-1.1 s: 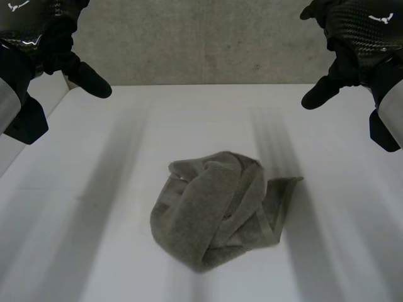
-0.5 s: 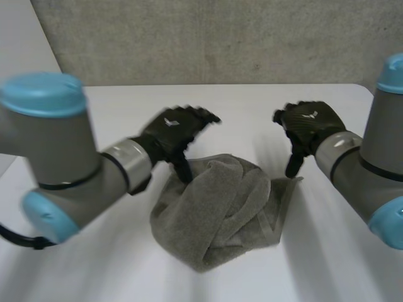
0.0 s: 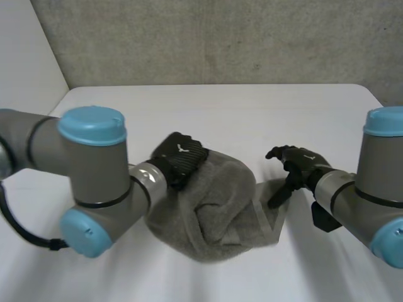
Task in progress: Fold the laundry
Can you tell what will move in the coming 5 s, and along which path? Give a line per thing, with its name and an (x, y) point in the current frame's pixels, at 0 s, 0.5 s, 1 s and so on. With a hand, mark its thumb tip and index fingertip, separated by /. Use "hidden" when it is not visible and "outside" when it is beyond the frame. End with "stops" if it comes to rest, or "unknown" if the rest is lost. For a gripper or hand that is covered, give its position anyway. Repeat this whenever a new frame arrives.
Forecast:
gray terry cloth towel: (213, 205) (191, 190) (180, 103) (177, 194) (184, 189) (210, 165) (234, 136) (239, 120) (213, 172) (194, 179) (178, 73)
left robot hand: (190, 183)/(207, 162) (160, 158)/(169, 140) (121, 130)/(132, 97) (141, 238)/(157, 184) (128, 195)/(146, 137) (136, 213)/(152, 178) (141, 200)/(154, 167) (163, 191)/(173, 142) (118, 169)/(128, 150) (106, 165)/(116, 155) (99, 108)/(106, 96)
right robot hand: (271, 205)/(267, 157) (228, 179)/(224, 159) (259, 73)/(253, 65) (255, 165)/(247, 153) (270, 134)/(263, 122) (282, 80)/(275, 65) (305, 24)/(298, 9) (325, 10)/(317, 0) (292, 111)/(284, 100) (271, 155)/(262, 143) (272, 88)/(263, 71)

